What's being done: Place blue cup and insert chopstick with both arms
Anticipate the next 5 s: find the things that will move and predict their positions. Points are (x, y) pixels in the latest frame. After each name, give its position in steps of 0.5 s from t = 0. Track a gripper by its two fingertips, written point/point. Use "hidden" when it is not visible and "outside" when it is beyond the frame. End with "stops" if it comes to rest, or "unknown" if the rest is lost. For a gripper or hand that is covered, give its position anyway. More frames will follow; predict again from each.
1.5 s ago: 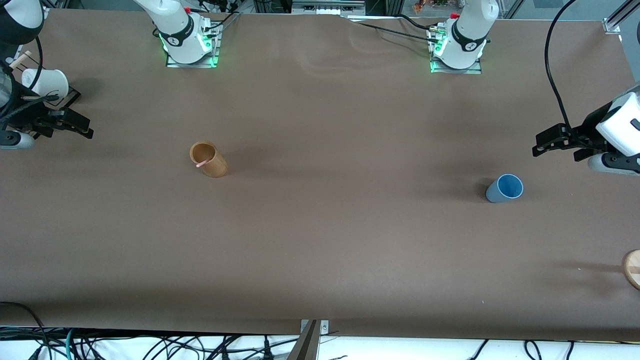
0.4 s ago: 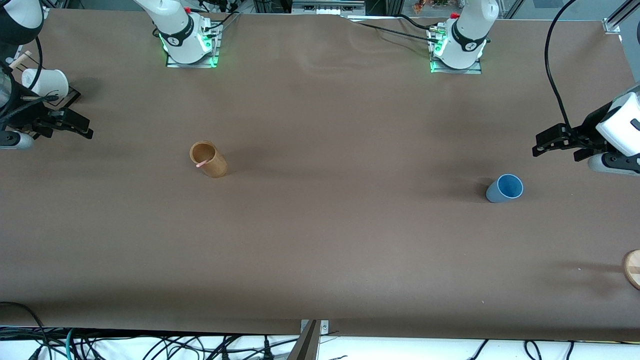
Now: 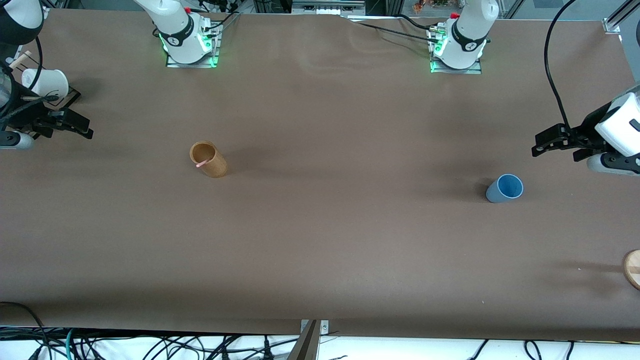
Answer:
robot's left gripper: (535, 152)/(573, 157) (533, 155)/(571, 159) (524, 171)/(557, 173) (508, 193)/(539, 195) (490, 194)/(519, 197) (483, 192)/(511, 195) (481, 189)/(508, 191) (487, 190)/(499, 191) (497, 192)/(499, 192) (459, 194)/(461, 194) (390, 180)/(392, 180)

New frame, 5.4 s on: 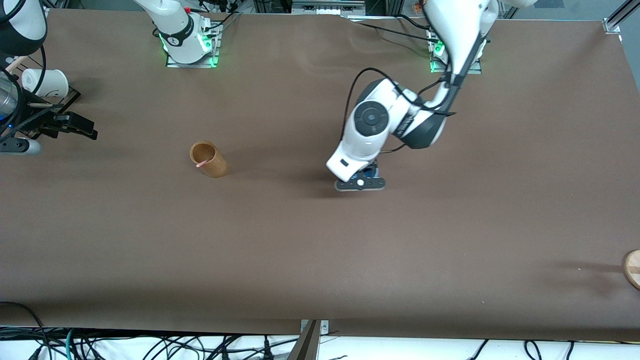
blue cup: (364, 171) (349, 170) stops
pink chopstick: (205, 163) (205, 163) (205, 163) (205, 163) (205, 163) (205, 163) hidden hidden hidden hidden (233, 141)
robot's left gripper: (348, 173)/(350, 173) (336, 171)/(337, 171) (335, 172)/(339, 172) (324, 172)/(345, 168) (366, 178)/(398, 172) (490, 172)/(526, 168) (553, 156)/(591, 155) (547, 140)/(585, 140) (540, 134)/(579, 136) stops
robot's right gripper: (59, 135)/(95, 136) (60, 136)/(96, 137) (63, 136)/(99, 137) (110, 141)/(146, 136) (153, 161)/(184, 154) (180, 169)/(204, 163) (191, 168)/(206, 164) (198, 165)/(202, 164) (201, 165)/(204, 164) (196, 156)/(199, 155) (221, 139)/(225, 138)

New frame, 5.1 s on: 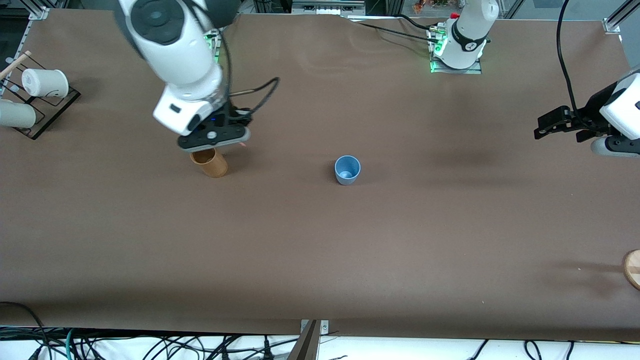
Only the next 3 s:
pink chopstick: (233, 141) (304, 152) (338, 155) (339, 164) (338, 172) stops
robot's right gripper: (230, 139)/(233, 139) (296, 152)/(299, 152) (329, 152)/(332, 152) (328, 155)/(331, 156) (325, 157)/(335, 158) (307, 154)/(338, 157) (248, 133)/(285, 132)

